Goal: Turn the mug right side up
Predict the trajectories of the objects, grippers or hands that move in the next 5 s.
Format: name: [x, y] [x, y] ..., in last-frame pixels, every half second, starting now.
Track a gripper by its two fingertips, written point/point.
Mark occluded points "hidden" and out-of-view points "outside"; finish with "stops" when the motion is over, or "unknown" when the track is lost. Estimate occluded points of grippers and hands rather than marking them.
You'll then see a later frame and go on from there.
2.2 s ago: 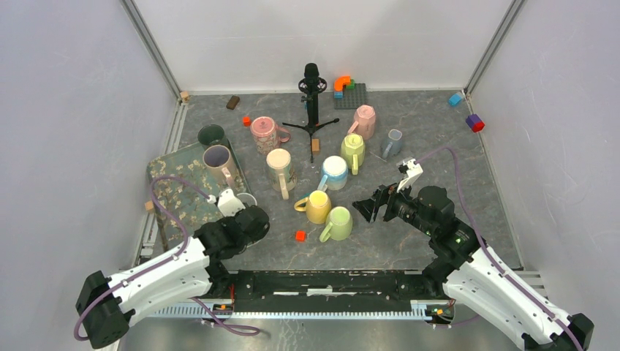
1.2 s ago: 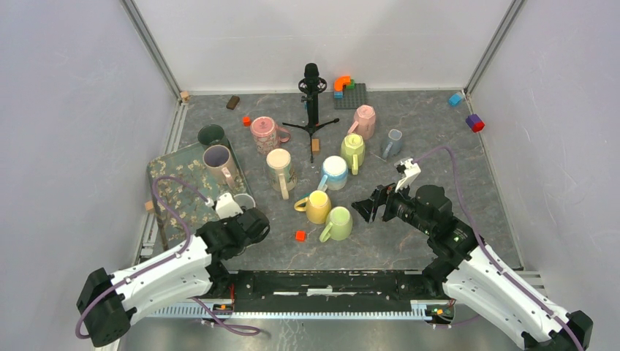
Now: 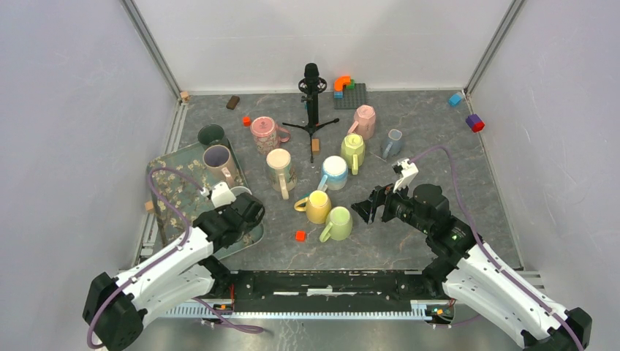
robot's left gripper: [237, 226]/[250, 218] [241, 223]/[259, 214] [253, 207]/[278, 201] [278, 190]/[302, 191] [289, 185]/[312, 187] [289, 182]/[312, 185] [282, 184]/[305, 188] [280, 188]/[303, 191] [281, 193]/[303, 194] [282, 191]/[304, 191] [288, 190]/[308, 189]
robot's right gripper: [352, 205]/[371, 196] [355, 206]/[376, 199] [361, 202]/[384, 198] [358, 191]/[384, 189] [350, 172]/[377, 170] [350, 162]/[372, 160] [349, 161]/[365, 159] [356, 159]/[358, 158] [363, 165]/[366, 165] [369, 159]/[372, 159] [373, 159]/[376, 158]

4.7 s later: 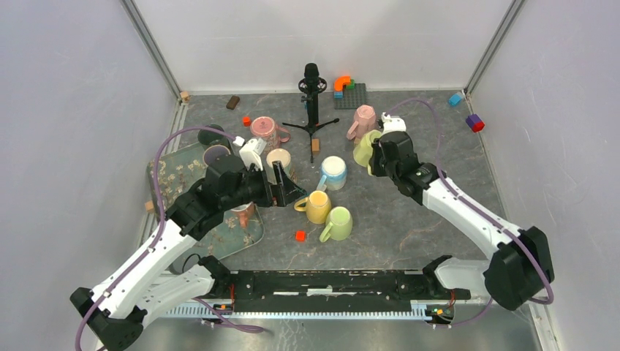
yellow-green faceted mug: [368, 150] [352, 147] [336, 145] [325, 141] [317, 139] [313, 138] [312, 140] [284, 138] [246, 134] [228, 132] hidden
robot's left gripper: [284, 191]/[305, 192] [294, 187]/[313, 186] [307, 186]/[321, 180] [315, 173]/[320, 167] [320, 169]/[321, 165] [320, 168]/[321, 166] [319, 169]/[319, 167] [304, 170]/[306, 168] [255, 162]/[259, 160] [211, 150]/[215, 148] [182, 135]/[186, 132]
robot's right gripper: [373, 161]/[376, 160] [364, 158]/[367, 158] [335, 162]/[337, 162] [325, 156]/[327, 157] [317, 155]/[318, 156] [314, 156]/[314, 156] [313, 157]/[313, 158] [308, 164]/[317, 164] [317, 171]/[332, 168] [325, 179]/[343, 173] [329, 185]/[347, 176]

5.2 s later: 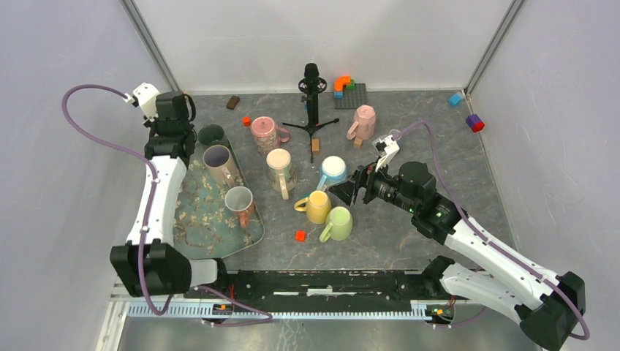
yellow-green faceted mug: hidden [167, 137] [175, 144] [176, 146] [175, 147] [169, 152] [162, 160] [157, 163] hidden hidden [163, 160]
robot's left gripper: [169, 129]/[173, 126] [173, 136]/[176, 133] [180, 147]/[183, 145] [182, 149]/[185, 147] [182, 154]/[187, 150] [184, 160]/[190, 157] [188, 161]/[190, 159] [171, 152]/[177, 142] [164, 172]/[165, 160] stops
robot's right gripper: [330, 188]/[347, 178] [333, 193]/[350, 181] [333, 199]/[350, 186] [335, 203]/[352, 190] [337, 203]/[353, 190] [338, 203]/[355, 189] [338, 204]/[354, 191] [334, 206]/[351, 193] [331, 208]/[348, 194] stops

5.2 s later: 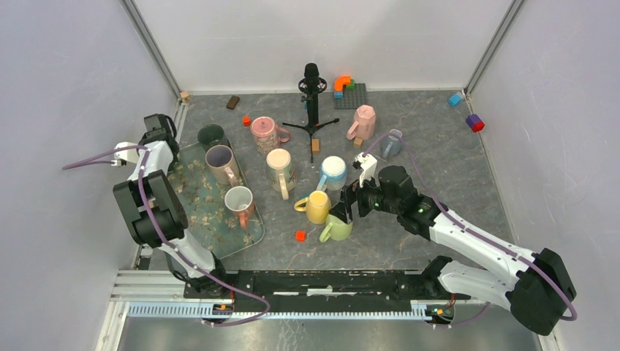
yellow-green faceted mug: [163, 160] [165, 160] [167, 161] [169, 162] [170, 162] [171, 163] [171, 163] [171, 162] [176, 161] [183, 159] [174, 156]
robot's left gripper: [163, 170]/[162, 159] [159, 168]/[158, 152] [160, 171]/[159, 159] [158, 164]/[158, 160] [162, 166]/[163, 157] [157, 171]/[158, 158] [150, 164]/[151, 152] [150, 165]/[152, 156] [152, 159]/[153, 157] [171, 144]/[174, 142] [174, 151]/[177, 150]
robot's right gripper: [330, 211]/[346, 197] [329, 211]/[346, 197] [330, 213]/[347, 199] [330, 215]/[347, 201] [331, 216]/[347, 202] [331, 217]/[348, 203] [332, 218]/[348, 203] [332, 217]/[348, 203] [333, 220]/[350, 206] [339, 219]/[355, 206] [342, 223]/[359, 210]

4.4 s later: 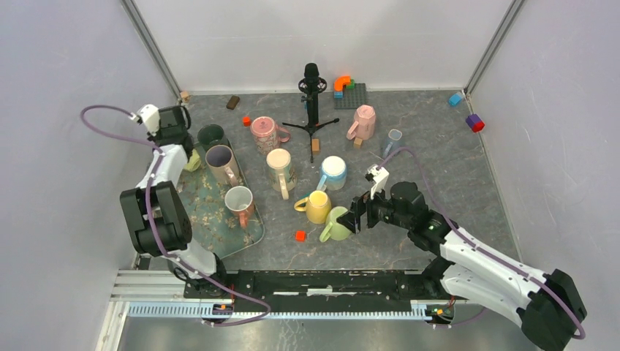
yellow-green faceted mug: [185, 160] [175, 156] [173, 152] [170, 145] hidden hidden hidden [190, 155] [192, 159] [193, 163] [194, 167]
robot's left gripper: [168, 147]/[170, 145] [172, 149]/[175, 147] [175, 150]/[178, 148] [168, 139]/[171, 137] [168, 135]/[171, 134] [172, 146]/[175, 145] [171, 146]/[174, 144] [177, 149]/[180, 147] [181, 154]/[184, 153] [180, 161]/[183, 160] [184, 164]/[187, 163]
robot's right gripper: [337, 219]/[353, 205] [342, 223]/[359, 211] [342, 223]/[359, 210] [342, 221]/[359, 208] [317, 187]/[333, 174] [314, 187]/[330, 172] [318, 194]/[334, 179] [325, 200]/[341, 184] [330, 205]/[346, 190] [333, 208]/[349, 192] [336, 208]/[352, 193]

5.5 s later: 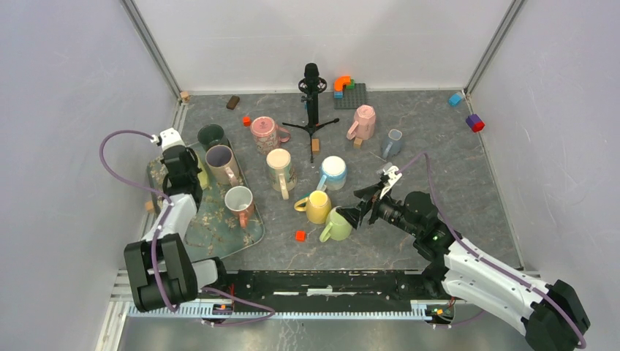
robot's right gripper: [336, 209]/[352, 193] [334, 213]/[350, 198] [334, 215]/[349, 200] [333, 216]/[349, 200] [333, 216]/[349, 201] [334, 217]/[349, 202] [334, 218]/[349, 202] [336, 219]/[350, 203] [338, 222]/[353, 206] stops

